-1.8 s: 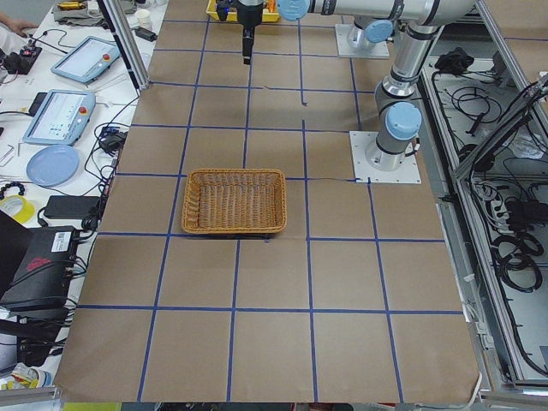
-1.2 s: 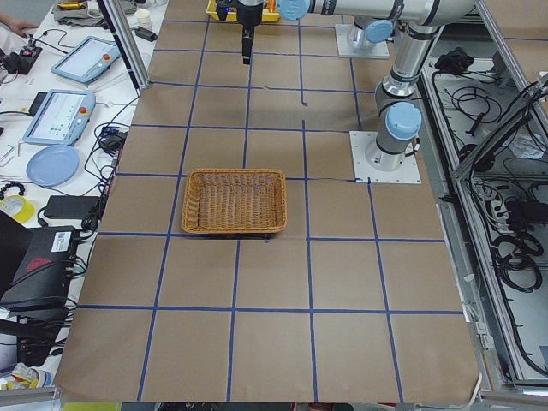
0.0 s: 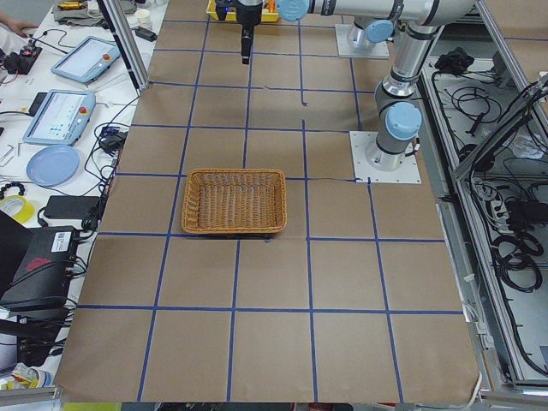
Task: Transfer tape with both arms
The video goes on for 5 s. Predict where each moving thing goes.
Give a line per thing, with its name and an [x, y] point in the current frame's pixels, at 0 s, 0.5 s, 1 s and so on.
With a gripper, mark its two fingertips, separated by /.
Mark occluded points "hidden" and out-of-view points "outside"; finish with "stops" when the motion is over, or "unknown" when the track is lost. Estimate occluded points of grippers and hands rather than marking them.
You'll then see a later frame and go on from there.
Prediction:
yellow tape roll: hidden hidden hidden hidden hidden hidden hidden hidden hidden [229, 39] [226, 57]
robot's right gripper: outside outside outside outside outside [245, 0]/outside [243, 2]/[240, 0] outside [236, 2]/outside [232, 48]/[232, 45] [222, 81]/[222, 78]

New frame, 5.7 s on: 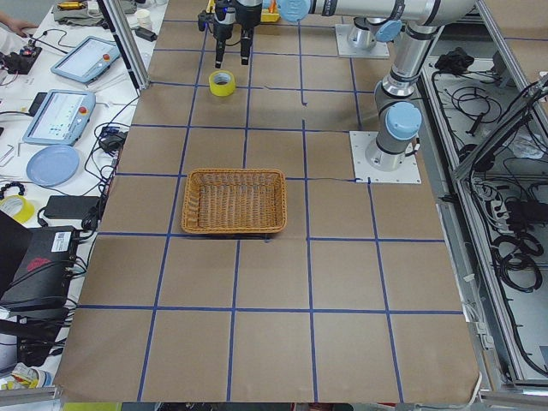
yellow tape roll: [222, 83] [222, 83] [222, 83] [222, 83] [222, 83] [221, 83] [220, 83] [215, 85] [207, 100] [218, 145] [221, 172]
robot's left gripper: [244, 66]/[246, 49] [232, 71]/[233, 53] [220, 76]/[222, 60] [220, 84]/[222, 69] [221, 88]/[223, 74] [219, 93]/[222, 80] [220, 93]/[221, 86] [214, 91]/[215, 87] [202, 110]/[202, 106] [219, 158]/[219, 153] [224, 200]/[225, 195]
robot's right gripper: [220, 56]/[222, 45] outside outside outside stops

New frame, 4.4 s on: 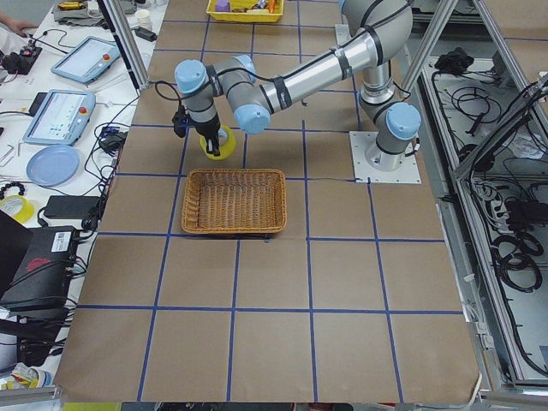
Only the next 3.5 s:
yellow tape roll: [218, 142] [221, 169] [224, 195] [224, 197] stops
robot's left gripper: [217, 152]/[217, 147] [225, 197]/[226, 191] [222, 209]/[223, 203] [215, 202]/[219, 185] [209, 139]/[217, 121] [225, 84]/[229, 68] [237, 57]/[239, 41] [248, 61]/[252, 44]

